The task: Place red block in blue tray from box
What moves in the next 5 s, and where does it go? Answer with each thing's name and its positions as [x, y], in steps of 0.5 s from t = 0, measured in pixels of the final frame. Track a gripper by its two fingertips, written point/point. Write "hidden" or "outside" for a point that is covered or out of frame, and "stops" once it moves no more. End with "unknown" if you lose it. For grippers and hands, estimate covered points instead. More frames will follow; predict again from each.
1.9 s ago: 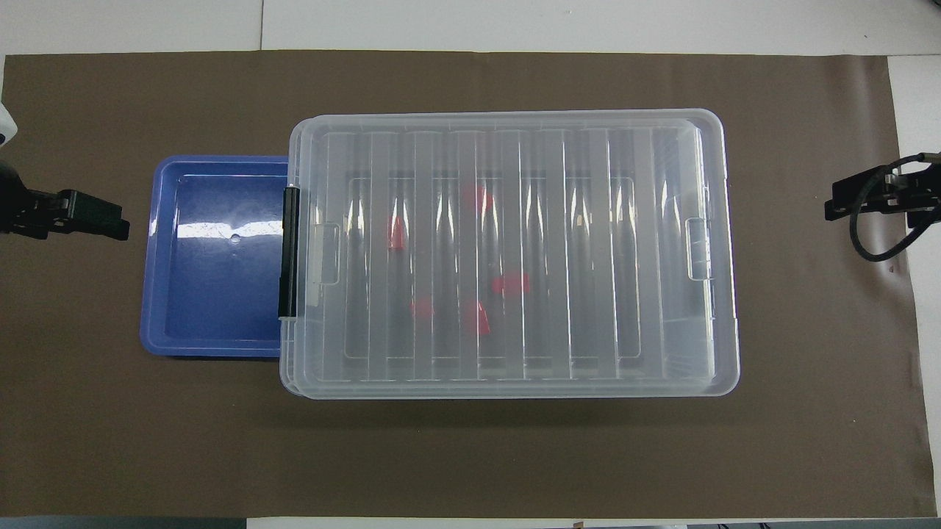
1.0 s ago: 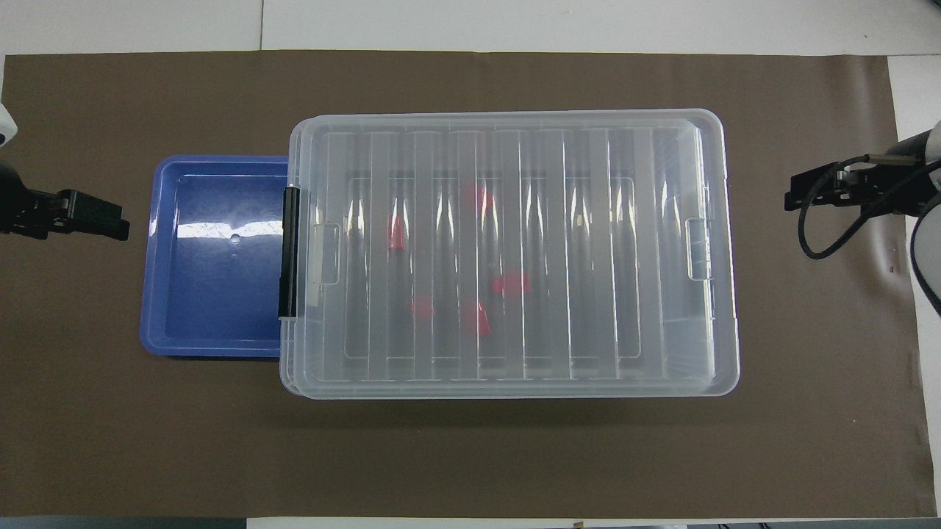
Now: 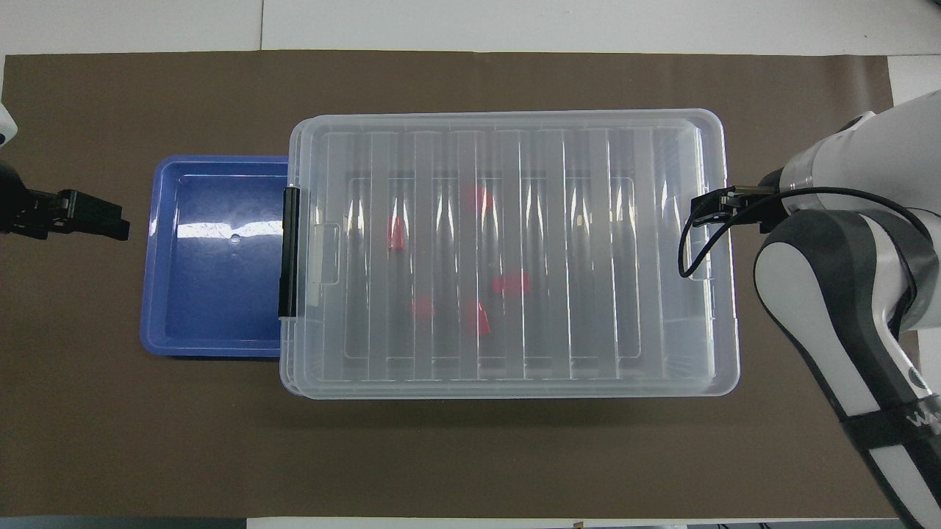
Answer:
clear plastic box lid: [512, 254] [521, 254] [540, 254] [579, 256] [619, 256] [654, 257] [679, 257] [688, 257] stops
red block: [394, 234] [394, 234] [394, 234] [394, 234] [394, 234] [394, 234] [394, 234] hidden hidden hidden [266, 184]
robot's left gripper: [118, 229]/[42, 229] [118, 229]/[42, 229] [118, 229]/[42, 229] [119, 229]/[42, 229] [159, 222]/[83, 216] [312, 229]/[241, 225] [404, 227]/[345, 228] [419, 241]/[367, 242] [418, 247]/[382, 247] [399, 236]/[380, 237] [305, 214]/[282, 217]
robot's right gripper: [761, 224]/[700, 218] [770, 229]/[711, 226] [797, 227]/[738, 228] [832, 225]/[774, 231] [876, 225]/[817, 235] [908, 228]/[849, 239] [937, 226]/[877, 241] outside/[886, 242] outside/[888, 241] outside/[892, 240] [907, 213]/[838, 218]

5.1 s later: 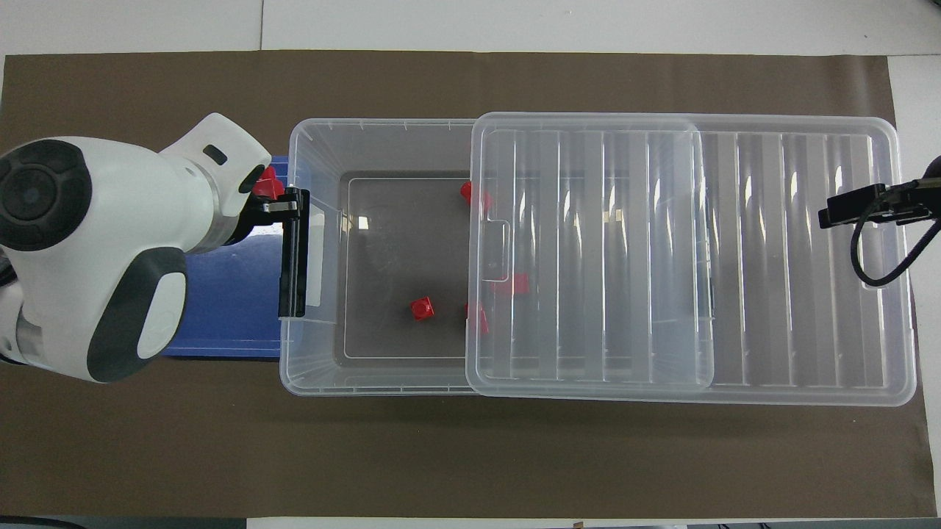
clear plastic box lid: [688, 257] [688, 257] [688, 257] [688, 257] [688, 257] [688, 257] [688, 257] [685, 257] [669, 256] [639, 254] [588, 253]
red block: [266, 184] [195, 192] [219, 217] [231, 225] stops
robot's left gripper: [284, 209]/[261, 212] [209, 216]/[187, 216] [229, 234]/[209, 233] [245, 241]/[213, 239] [242, 231]/[188, 228] [201, 207]/[134, 202] [151, 203]/[74, 200] [146, 215]/[69, 212] stops
robot's right gripper: [896, 216]/[826, 218] [893, 224]/[822, 223] [892, 224]/[822, 223] [868, 226]/[843, 227] [905, 230]/[905, 230] [920, 234]/[919, 234] [921, 239]/[920, 239] [927, 245]/[926, 245] [896, 240]/[896, 240] [855, 234]/[854, 234] [802, 232]/[801, 232]

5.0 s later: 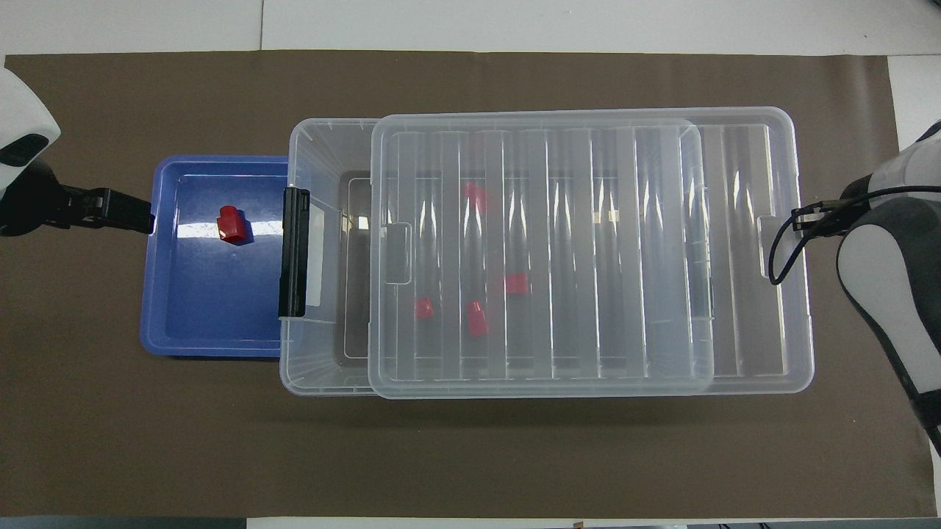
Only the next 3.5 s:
clear plastic box lid: [588, 253] [538, 254] [523, 254] [517, 254] [509, 256] stops
robot's right gripper: [802, 232]/[801, 232] [755, 233]/[754, 233] [740, 235]/[739, 235] [735, 236]/[735, 236] [729, 236]/[729, 236] [754, 234]/[750, 233] [873, 223]/[808, 217] [905, 228]/[826, 220]

